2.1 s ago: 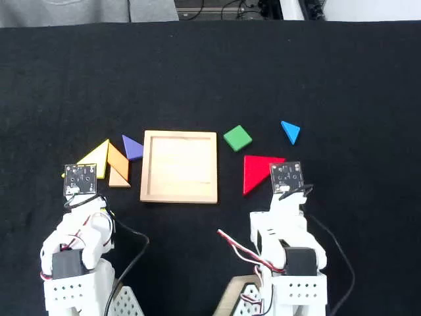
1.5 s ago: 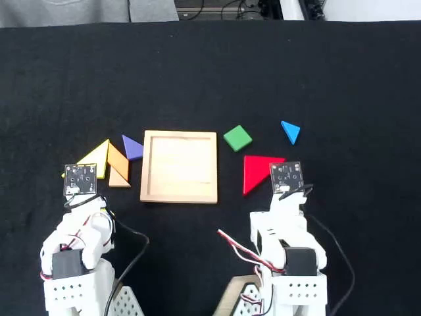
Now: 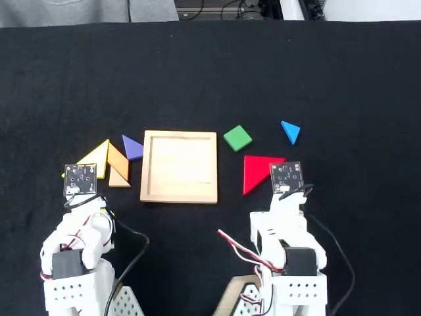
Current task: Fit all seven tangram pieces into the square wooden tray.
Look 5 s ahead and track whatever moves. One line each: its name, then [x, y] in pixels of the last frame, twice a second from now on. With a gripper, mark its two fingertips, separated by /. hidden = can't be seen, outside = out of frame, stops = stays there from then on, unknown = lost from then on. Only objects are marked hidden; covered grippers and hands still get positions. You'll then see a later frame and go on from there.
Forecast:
left gripper: [96, 212]/[103, 211] [96, 212]/[103, 211] [91, 206]/[97, 205] [63, 177]/[69, 175] [52, 151]/[58, 148] [58, 132]/[65, 130] [79, 153]/[87, 159] [80, 163]/[89, 172] [81, 162]/[95, 176] [83, 161]/[105, 184] [86, 159]/[114, 189]

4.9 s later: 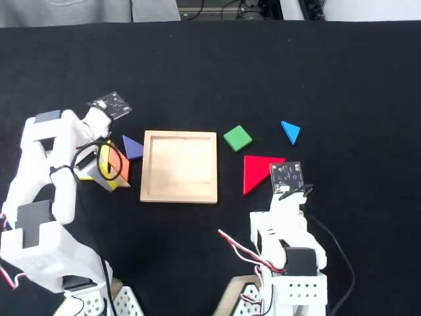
large yellow triangle: [91, 165] [91, 166] [90, 163] [89, 159] [90, 159] [91, 160] [91, 160] [89, 159] [88, 155] [93, 152] [118, 137]
left gripper: [84, 161]/[112, 191] [86, 157]/[114, 186] [83, 157]/[107, 184] [82, 151]/[104, 179] [79, 147]/[103, 176] [76, 142]/[101, 173] [78, 149]/[99, 178] [80, 151]/[99, 179] [83, 149]/[100, 174] [88, 145]/[107, 170] [114, 129]/[143, 146]

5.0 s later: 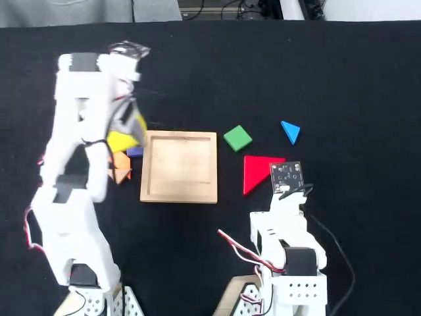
large yellow triangle: [118, 137] [162, 150] [172, 157] [167, 162] [159, 165] stops
left gripper: [114, 129]/[143, 146] [151, 153]/[185, 155] [160, 159]/[193, 162] [154, 163]/[187, 164] [143, 163]/[180, 165] [157, 164]/[185, 168] [165, 169]/[182, 173] [165, 163]/[177, 165] [165, 147]/[176, 148] [117, 133]/[127, 135] [68, 144]/[79, 146]

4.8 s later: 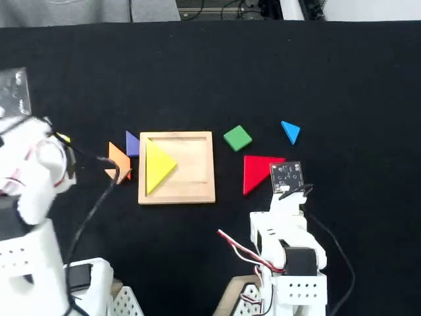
left gripper: [58, 136]/[68, 138] [84, 158]/[95, 158] [92, 161]/[100, 160] [85, 162]/[99, 159] [88, 163]/[105, 160] [95, 168]/[114, 167] [102, 175]/[122, 175] [102, 175]/[122, 177] [101, 169]/[122, 171] stops
right gripper: [268, 212]/[275, 212] [268, 212]/[275, 212] [268, 212]/[275, 212] [268, 212]/[275, 212] [268, 212]/[275, 212] [266, 200]/[273, 200] [264, 179]/[271, 179] [265, 166]/[273, 165] [266, 174]/[279, 169] [270, 165]/[281, 162] [274, 160]/[283, 159]

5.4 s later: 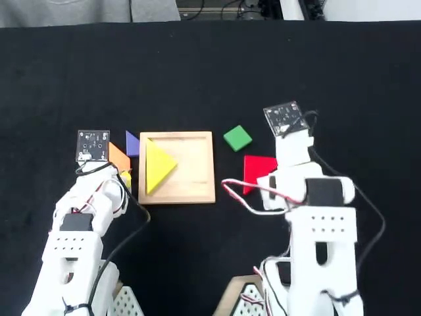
large red triangle: [259, 170] [259, 170] [259, 170] [258, 170] [256, 169] [253, 168] [246, 170] [246, 170] [247, 171] [248, 173] [251, 174]
right gripper: [275, 170]/[284, 167] [288, 180]/[295, 176] [278, 175]/[286, 171] [270, 167]/[278, 165] [274, 162]/[283, 162] [267, 149]/[275, 148] [251, 142]/[259, 140] [237, 157]/[250, 155] [232, 165]/[252, 160] [232, 168]/[255, 162] [238, 167]/[259, 160]

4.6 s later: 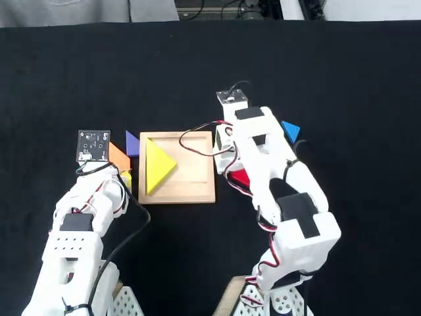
large red triangle: [249, 173] [252, 174] [255, 176] [256, 187] stops
right gripper: [232, 169]/[256, 162] [239, 167]/[260, 160] [247, 165]/[264, 158] [275, 179]/[286, 165] [280, 182]/[291, 165] [273, 188]/[280, 166] [265, 194]/[270, 168] [259, 199]/[261, 170] [259, 198]/[260, 169] [259, 198]/[259, 169] [256, 197]/[257, 169]

